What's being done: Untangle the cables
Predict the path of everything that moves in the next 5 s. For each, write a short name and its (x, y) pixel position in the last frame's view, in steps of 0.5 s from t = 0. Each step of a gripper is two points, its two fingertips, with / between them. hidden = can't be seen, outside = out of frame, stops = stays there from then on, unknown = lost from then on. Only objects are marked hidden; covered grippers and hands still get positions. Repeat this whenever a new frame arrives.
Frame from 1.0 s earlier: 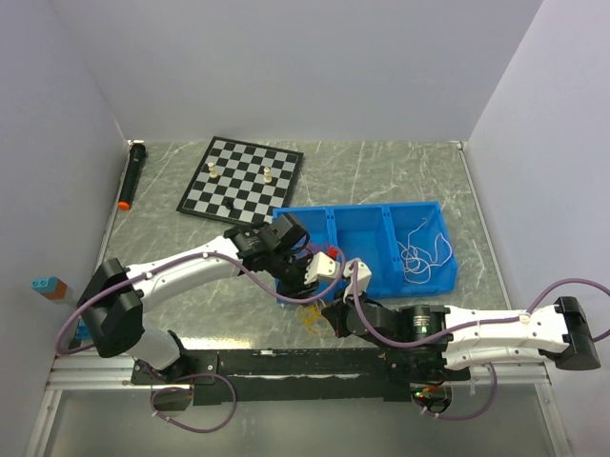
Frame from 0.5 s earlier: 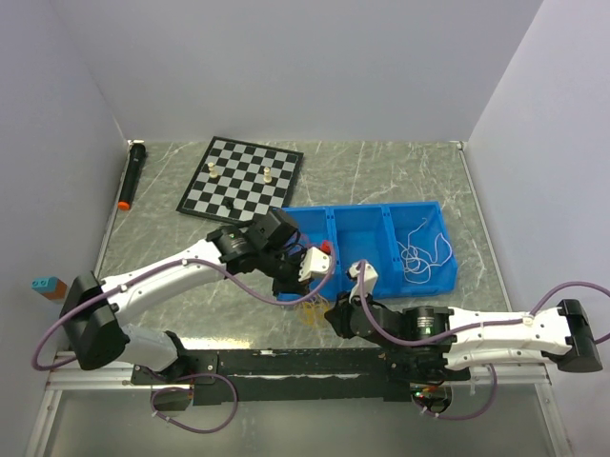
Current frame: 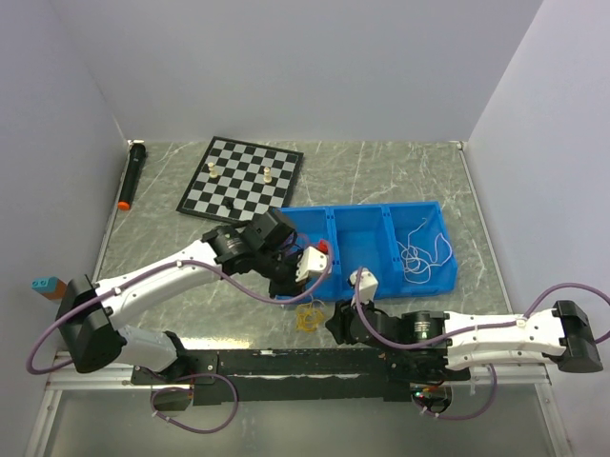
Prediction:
long yellow cable: (310, 315) (310, 299) (311, 285) (308, 279) (308, 274) (312, 268) (309, 249) (284, 225) (280, 218) (280, 214) (305, 216)
small coiled yellow cable: (308, 320) (305, 305) (305, 294) (300, 290) (300, 291) (299, 307) (285, 338) (284, 341) (286, 331) (313, 279) (359, 254)
robot's left gripper: (305, 298)/(305, 298) (303, 280)/(303, 280) (305, 263)/(305, 263) (307, 253)/(307, 253) (309, 246)/(309, 246) (310, 244)/(310, 244) (301, 199)/(301, 199) (269, 175)/(269, 175) (257, 162)/(257, 162) (263, 162)/(263, 162) (291, 160)/(291, 160)
robot's right gripper: (327, 323)/(340, 318) (325, 321)/(338, 316) (320, 308)/(332, 302) (313, 291)/(324, 285) (306, 294)/(317, 287) (311, 286)/(311, 286) (309, 304)/(318, 299) (279, 328)/(297, 313) (286, 331)/(287, 331) (329, 259)/(329, 259) (365, 249)/(367, 249)

